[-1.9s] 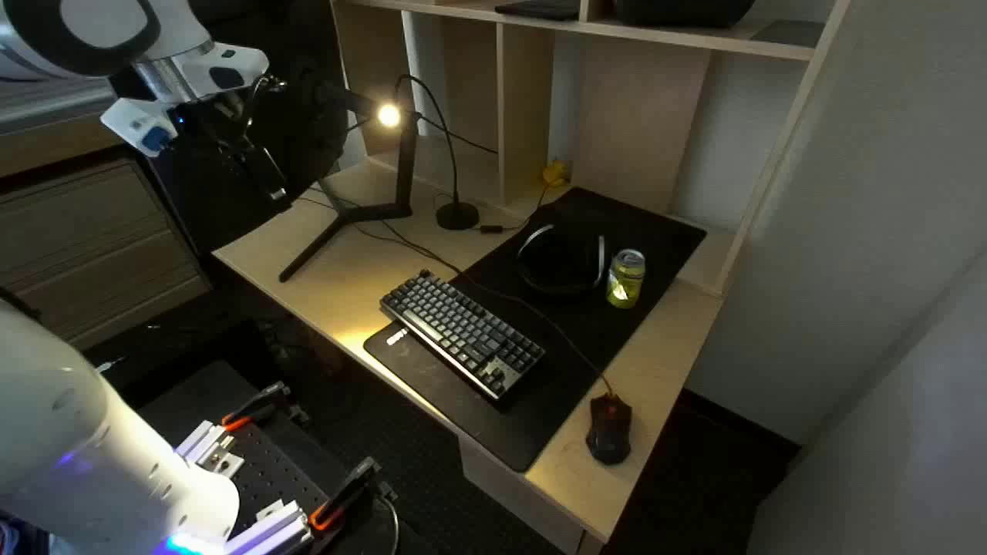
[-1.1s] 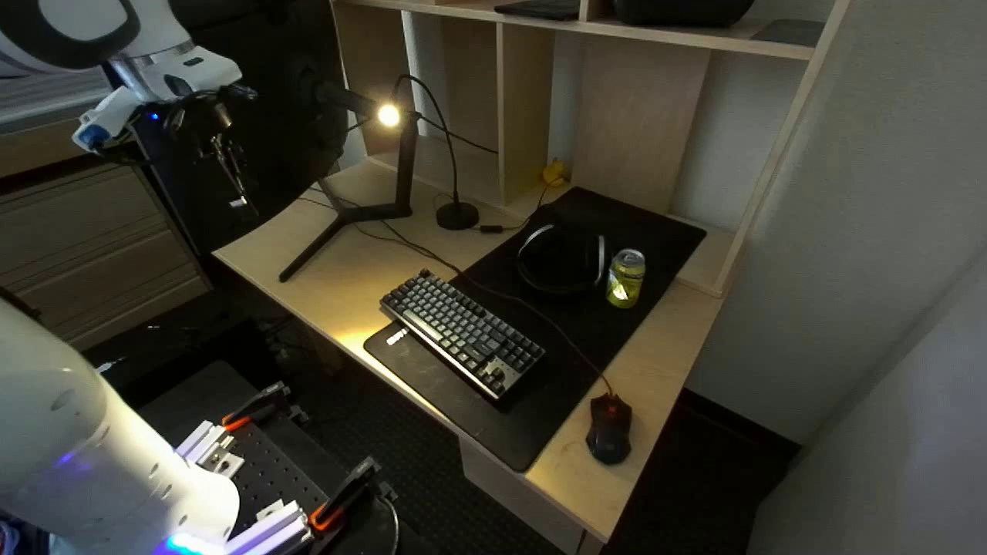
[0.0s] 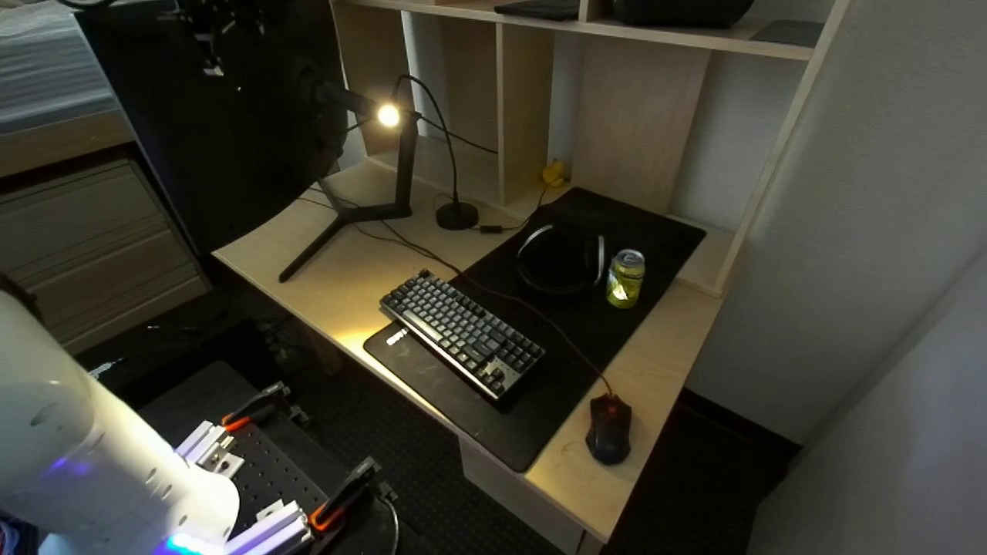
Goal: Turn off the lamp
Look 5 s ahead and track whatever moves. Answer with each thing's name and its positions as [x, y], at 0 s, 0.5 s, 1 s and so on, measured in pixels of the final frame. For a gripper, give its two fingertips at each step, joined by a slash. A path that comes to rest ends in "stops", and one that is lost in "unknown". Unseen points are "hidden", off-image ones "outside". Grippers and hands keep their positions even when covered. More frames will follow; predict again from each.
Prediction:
gripper: [238, 86]/[266, 53] [267, 105]/[299, 75] [363, 136]/[403, 110] [358, 163]/[392, 140] [431, 173]/[460, 154] [438, 195]/[463, 178] [461, 207]/[481, 192] [458, 211]/[473, 196] [470, 214]/[481, 199] stops

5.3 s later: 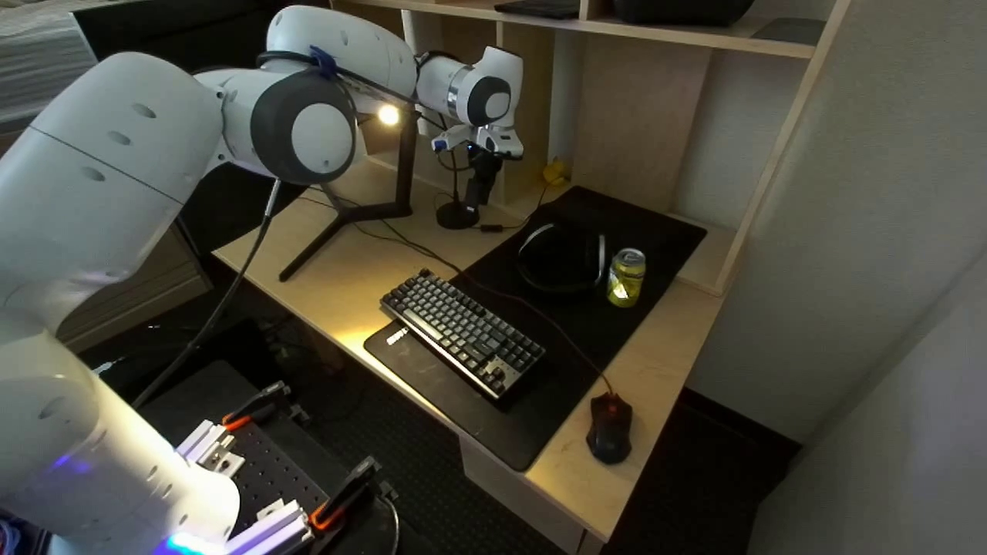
gripper: [472, 220]/[482, 206] [479, 230]/[492, 214] [478, 231]/[491, 215] [478, 237]/[489, 220] [482, 239]/[494, 221] [479, 242]/[490, 225] [477, 247]/[486, 230] [486, 248]/[495, 232] [488, 242]/[492, 234] stops

